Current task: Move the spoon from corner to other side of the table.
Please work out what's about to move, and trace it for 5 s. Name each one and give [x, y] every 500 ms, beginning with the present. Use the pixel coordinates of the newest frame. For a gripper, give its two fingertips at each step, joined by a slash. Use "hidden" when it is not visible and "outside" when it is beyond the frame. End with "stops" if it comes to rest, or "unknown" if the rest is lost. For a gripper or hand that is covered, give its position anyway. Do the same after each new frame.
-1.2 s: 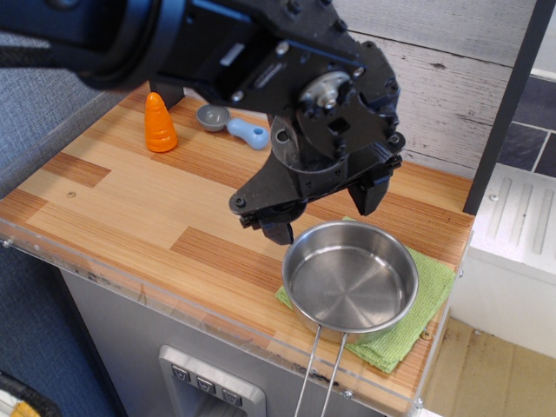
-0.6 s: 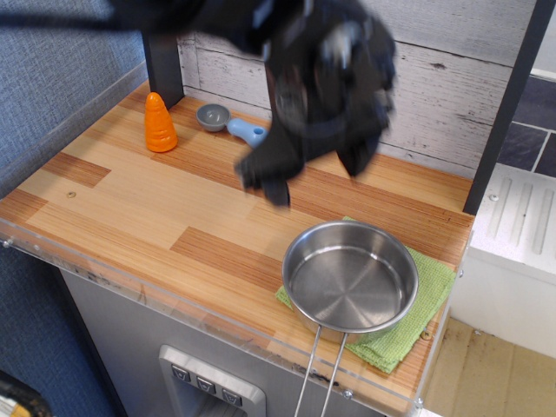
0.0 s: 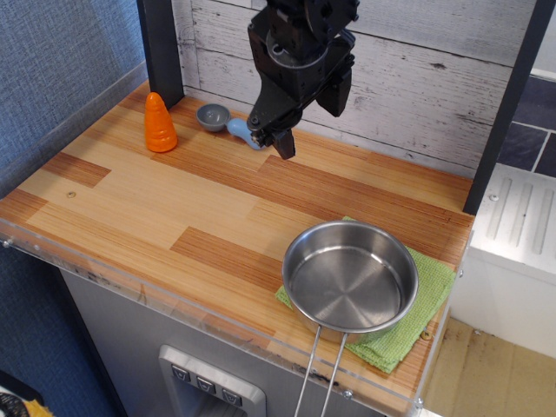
gray spoon with blue handle: [233, 127] [233, 127] [233, 127] [232, 127] [230, 129] [233, 127] [258, 111] [326, 113] [387, 146] [398, 172] [396, 184]
black robot gripper: [288, 158]/[336, 116] [279, 148]/[317, 107] [252, 149]/[285, 110] [242, 167]/[271, 133] [243, 161]/[261, 140] [248, 156]/[261, 140] [273, 143]/[286, 126] [339, 149]/[353, 130] [399, 186]/[414, 166] [411, 214]/[425, 193] [407, 224]/[422, 202]

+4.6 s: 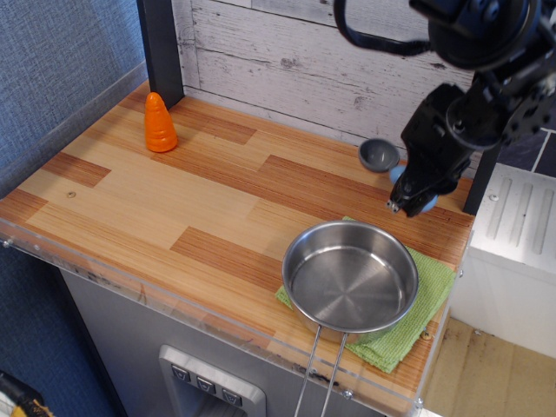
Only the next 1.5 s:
gray spoon with blue handle: [398, 175] [395, 186] stops
black robot gripper: [410, 216]/[424, 195] [406, 226]/[422, 204] [399, 232]/[427, 202] [391, 238]/[431, 197]

